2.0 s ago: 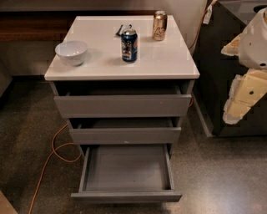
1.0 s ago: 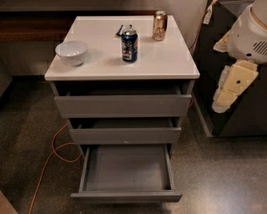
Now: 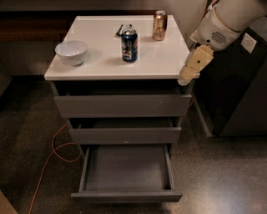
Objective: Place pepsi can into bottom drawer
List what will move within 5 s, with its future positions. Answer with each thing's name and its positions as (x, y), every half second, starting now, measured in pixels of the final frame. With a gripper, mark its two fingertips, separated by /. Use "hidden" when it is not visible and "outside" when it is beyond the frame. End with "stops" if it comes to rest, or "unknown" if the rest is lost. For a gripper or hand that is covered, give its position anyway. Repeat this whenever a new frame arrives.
blue pepsi can: (129, 46) (129, 46) (129, 46) (129, 46) (129, 46) (129, 46) (129, 46) (132, 45) (134, 42) (136, 43) (136, 53)
robot gripper: (182, 83)/(191, 38) (159, 64)/(170, 34) (144, 56)/(156, 32) (134, 52)/(144, 32) (123, 49)/(133, 32) (119, 47)/(127, 32) (119, 45)/(126, 33) (124, 41)/(128, 33) (127, 39)/(131, 29) (129, 42)/(134, 30) (131, 53)/(136, 38)

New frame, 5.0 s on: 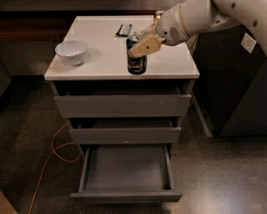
blue pepsi can: (136, 53) (138, 67) (141, 80) (140, 90) (138, 101) (137, 113) (136, 127) (136, 135) (136, 136) (139, 142) (141, 147)
robot gripper: (131, 53)/(136, 38) (132, 68)/(140, 50) (136, 83)/(141, 64) (134, 94)/(140, 75) (133, 105)/(138, 86) (132, 117)/(137, 98) (132, 131)/(136, 112) (131, 140)/(136, 122) (131, 141)/(136, 122) (135, 147)/(140, 129) (136, 152)/(141, 136)

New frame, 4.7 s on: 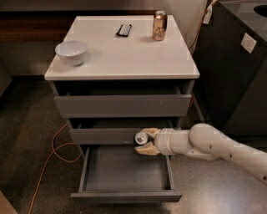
blue pepsi can: (141, 144) (141, 148) (140, 152) (138, 155) (137, 160) (139, 163) (140, 164) (140, 165) (136, 165) (133, 166) (132, 167)
robot gripper: (136, 149)/(141, 132) (136, 153)/(141, 138) (135, 156)/(140, 141) (133, 159)/(139, 145) (132, 163)/(138, 151) (134, 166)/(140, 154) (136, 167)/(141, 155) (135, 168)/(141, 156) (132, 168)/(137, 157) (129, 169)/(134, 157) (128, 170)/(133, 158)

